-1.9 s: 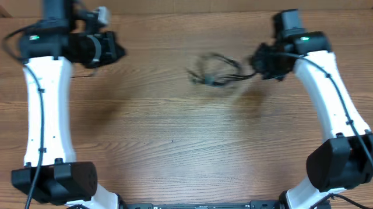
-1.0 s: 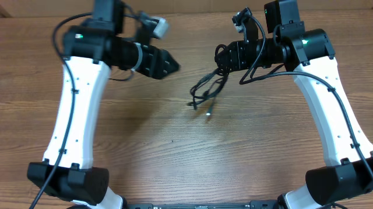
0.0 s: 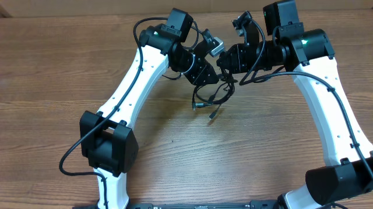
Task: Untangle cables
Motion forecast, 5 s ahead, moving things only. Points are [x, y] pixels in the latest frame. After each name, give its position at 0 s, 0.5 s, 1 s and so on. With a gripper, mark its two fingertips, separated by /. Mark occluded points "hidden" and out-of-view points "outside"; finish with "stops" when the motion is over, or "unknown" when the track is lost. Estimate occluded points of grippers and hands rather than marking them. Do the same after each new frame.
thick black cable with silver plugs: [212, 95] [205, 81] [202, 70] [200, 68] [206, 79] [227, 92] [222, 89] [226, 89] [228, 91] [213, 76] [193, 57]
thin black cable with white tag: [214, 93] [211, 77] [211, 66] [219, 71] [221, 80] [229, 90] [224, 86] [226, 86] [227, 89] [223, 76] [217, 60]
thin plain black cable: [216, 92] [214, 75] [219, 65] [230, 72] [230, 81] [234, 91] [229, 87] [230, 86] [232, 87] [235, 78] [238, 66]
robot's left gripper: [214, 77]/[218, 81] [199, 71]/[199, 71] [179, 67]/[179, 68] [169, 63]/[169, 63] [152, 57]/[153, 57] [154, 70]/[163, 71] [172, 65]/[189, 74] [182, 62]/[194, 78] [210, 80]/[213, 94] [208, 87]/[208, 87] [133, 37]/[133, 37]
robot's right gripper: [219, 63]/[219, 63] [231, 54]/[231, 54] [241, 31]/[241, 31] [276, 65]/[276, 65] [276, 77]/[276, 77] [250, 73]/[250, 73] [238, 61]/[238, 61] [237, 63]/[237, 63] [237, 65]/[237, 65] [248, 61]/[248, 61] [298, 56]/[298, 56]

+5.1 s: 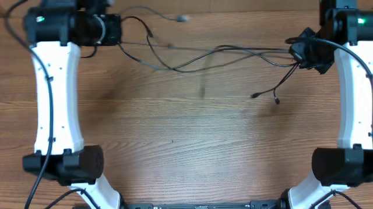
thick black cable with silver plugs: [189, 53] [193, 68] [213, 87] [217, 91] [217, 91] [217, 91] [216, 91] [216, 91] [211, 87] [198, 74] [185, 61]
thin black cable with white tag: [216, 57] [215, 68] [230, 90] [233, 95] stops
thin plain black cable: [239, 64] [234, 74] [241, 91] [242, 94] stops
robot's left gripper: [119, 34]/[119, 34] [115, 38]/[120, 37] [139, 44]/[156, 44] [192, 54]/[207, 60] [232, 71]/[243, 78] [229, 71]/[239, 76] [230, 76]/[239, 81] [230, 81]/[233, 83] [226, 78]/[227, 78] [208, 31]/[208, 31] [176, 28]/[176, 28]
robot's right gripper: [298, 61]/[298, 61] [287, 62]/[287, 62] [240, 62]/[253, 68] [294, 44]/[311, 61] [301, 44]/[318, 62] [301, 44]/[319, 61] [300, 44]/[319, 61] [299, 44]/[320, 61] [299, 44]/[320, 61] [299, 43]/[320, 61] [284, 44]/[306, 60]

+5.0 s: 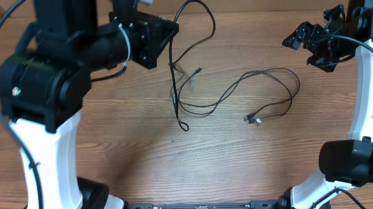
thick black cable with silver plugs: [185, 61] [185, 75] [117, 87] [87, 67] [41, 81] [20, 98] [42, 96] [63, 88] stops
robot's left gripper: [176, 28]/[176, 28] [156, 50]/[156, 50] [75, 61]/[75, 61] [62, 24]/[62, 24] outside outside outside [7, 46]/[34, 18] [140, 36]/[169, 27] [183, 54]/[208, 51] [197, 58]/[218, 56]
robot's right gripper: [284, 44]/[306, 60] [281, 49]/[304, 64] [266, 53]/[289, 63] [266, 53]/[289, 63] [267, 55]/[290, 65] [267, 59]/[291, 69] [268, 59]/[292, 69] [268, 58]/[293, 68] [268, 53]/[293, 64] stops

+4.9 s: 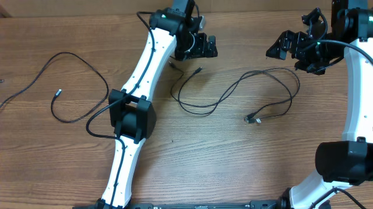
thin black cable with white tag: [234, 93] [234, 93] [234, 93] [234, 93] [234, 93] [233, 93] [227, 84] [200, 65] [202, 67] [198, 67] [196, 67]
thin plain black cable: [244, 93] [244, 93] [244, 93] [244, 93] [244, 93] [244, 92] [241, 90] [216, 90] [211, 95] [208, 96] [207, 96]
robot's left gripper: [195, 57]/[217, 55] [198, 66]/[216, 64] [204, 72]/[217, 71] [201, 73]/[215, 72] [170, 70]/[186, 71] [176, 82]/[176, 82] [173, 34]/[173, 34] outside outside outside outside
robot's right gripper: [268, 55]/[293, 65] [267, 55]/[293, 66] [269, 57]/[294, 67] [269, 56]/[295, 67] [269, 56]/[295, 66] [269, 54]/[295, 64] [267, 54]/[292, 64] [247, 55]/[272, 63] [224, 70]/[247, 75] [215, 67]/[232, 77] [194, 72]/[205, 91]

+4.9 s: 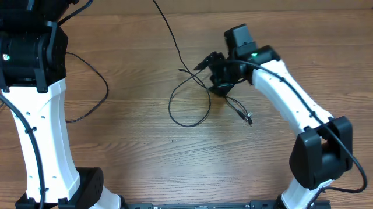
thin black cable with white tag: [196, 67] [195, 67] [195, 67] [197, 64] [193, 61] [184, 62] [182, 63] [182, 63] [177, 55] [122, 46] [78, 56]
thin plain black cable: [207, 96] [207, 96] [207, 96] [210, 92] [212, 90] [210, 91] [210, 92] [210, 93] [219, 85] [262, 91] [292, 97]
robot's right gripper: [196, 71]/[208, 88] [199, 61]/[205, 80] [191, 64]/[197, 82] [199, 63]/[203, 75] [210, 72]/[210, 72] [207, 58]/[223, 62] [189, 64]/[207, 67] [197, 60]/[204, 65] [217, 57]/[217, 57] [291, 48]/[291, 48] [329, 62]/[329, 62]

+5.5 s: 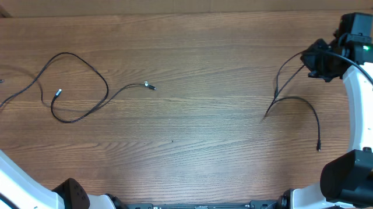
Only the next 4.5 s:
thin black cable with white tag: [70, 96] [73, 105] [67, 100] [73, 98] [64, 95] stops
thin plain black cable: [291, 96] [289, 95] [287, 96] [265, 96] [238, 78] stops
robot's left gripper: outside outside outside [74, 37]/[99, 26] [167, 40]/[187, 44] [207, 39]/[219, 45] [215, 44]/[225, 49] [215, 46]/[221, 53] [224, 45]/[229, 50] [226, 44]/[227, 44]
robot's right gripper: [304, 61]/[304, 61] [296, 63]/[296, 63] [286, 61]/[286, 61] [238, 52]/[238, 52] [227, 21]/[227, 21] [225, 16]/[225, 16] [227, 19]/[227, 19] [239, 12]/[239, 12] [237, 14]/[237, 14] [235, 13]/[237, 18]

